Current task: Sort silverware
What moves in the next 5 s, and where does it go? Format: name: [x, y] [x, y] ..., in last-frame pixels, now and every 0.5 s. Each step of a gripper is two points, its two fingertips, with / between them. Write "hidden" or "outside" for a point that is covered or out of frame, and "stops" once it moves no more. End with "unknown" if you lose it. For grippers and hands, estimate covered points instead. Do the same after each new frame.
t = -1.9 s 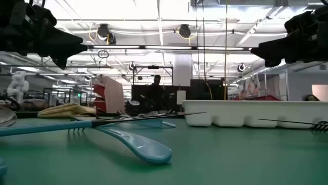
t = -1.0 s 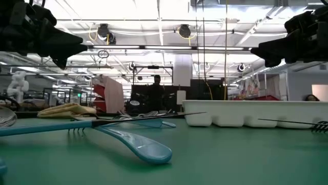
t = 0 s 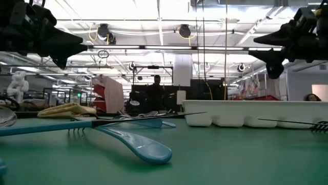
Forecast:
robot's left gripper: [87, 48]/[82, 41] [89, 31]/[87, 22] outside outside outside outside outside outside outside outside outside
robot's right gripper: [253, 40]/[249, 51] [253, 28]/[249, 40] outside [308, 20]/[303, 35] outside outside outside outside outside outside [286, 60]/[286, 60]

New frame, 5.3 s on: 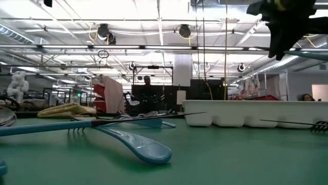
blue-handled knife: [296, 53] [268, 86] hidden hidden hidden hidden hidden hidden hidden hidden hidden
robot's left gripper: outside outside outside outside outside outside outside [106, 33]/[111, 28] [146, 75]/[152, 71] [158, 93]/[164, 92] [149, 107]/[156, 108]
robot's right gripper: [272, 59]/[273, 59] [249, 86]/[250, 86] [258, 110]/[259, 110] [247, 103]/[263, 109] [206, 31]/[212, 42] [157, 61]/[166, 66] [152, 94]/[164, 97] [170, 43]/[179, 47] [228, 13]/[236, 15] [242, 5]/[250, 8] [243, 5]/[250, 8]

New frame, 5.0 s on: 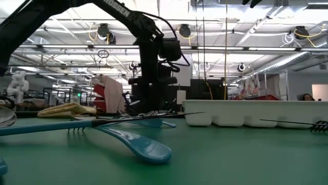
blue-handled knife: [147, 117] [147, 117] [147, 117] [146, 114] [169, 100] [209, 79] [248, 58] [260, 83] [252, 95] [253, 96] hidden
robot's left gripper: [149, 107]/[156, 108] [151, 112]/[157, 113] [150, 123]/[156, 124] [153, 123]/[154, 123] [158, 92]/[158, 92] [219, 37]/[219, 37] [248, 60]/[249, 59] [261, 80]/[261, 80] [254, 92]/[254, 92] [256, 96]/[256, 96] [260, 105]/[260, 105]
robot's right gripper: [243, 5]/[250, 8] [243, 5]/[249, 7] [243, 5]/[249, 8] [243, 5]/[249, 7] [249, 2]/[255, 3] outside outside stops

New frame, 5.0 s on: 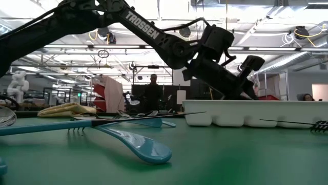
robot's left gripper: [260, 105]/[260, 105] [263, 104]/[266, 100] [257, 105]/[264, 95] [263, 70]/[266, 57] [197, 42]/[204, 34] [165, 29]/[177, 18] [146, 69]/[164, 61] [125, 98]/[138, 93] [124, 97]/[131, 91] [122, 75]/[130, 65] [130, 78]/[139, 70]

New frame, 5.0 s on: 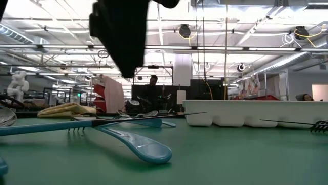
blue-handled knife: [90, 124] [90, 124] [90, 124] [90, 125] [90, 125] [93, 122] [100, 113] [130, 96] [158, 79] [223, 54] [251, 53]
blue-handled spoon: [2, 135] [2, 135] [2, 135] [2, 136] [2, 137] [3, 134] [8, 126] [31, 128] [23, 137] stops
robot's left gripper: [130, 78]/[139, 70] [144, 99]/[157, 95] [136, 104]/[148, 101] [127, 108]/[138, 107] [114, 126]/[122, 128] [113, 144]/[115, 145] [127, 124]/[129, 124] [155, 108]/[158, 107] [177, 79]/[181, 78] [224, 53]/[226, 51] [235, 54]/[237, 51]

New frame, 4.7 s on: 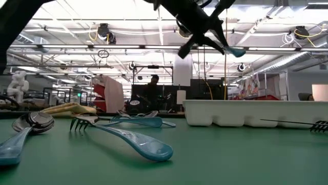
blue-handled knife: [232, 51] [263, 54] [265, 71] [271, 94] [270, 99] hidden hidden hidden hidden hidden hidden
robot's left gripper: [226, 50]/[228, 48] [255, 54]/[257, 51] [257, 70]/[260, 67] [269, 91]/[271, 89] [270, 97]/[275, 93] [267, 97]/[278, 88] [239, 4]/outside outside outside stops
robot's right gripper: outside outside outside outside outside outside outside [306, 15]/[297, 34] outside outside outside

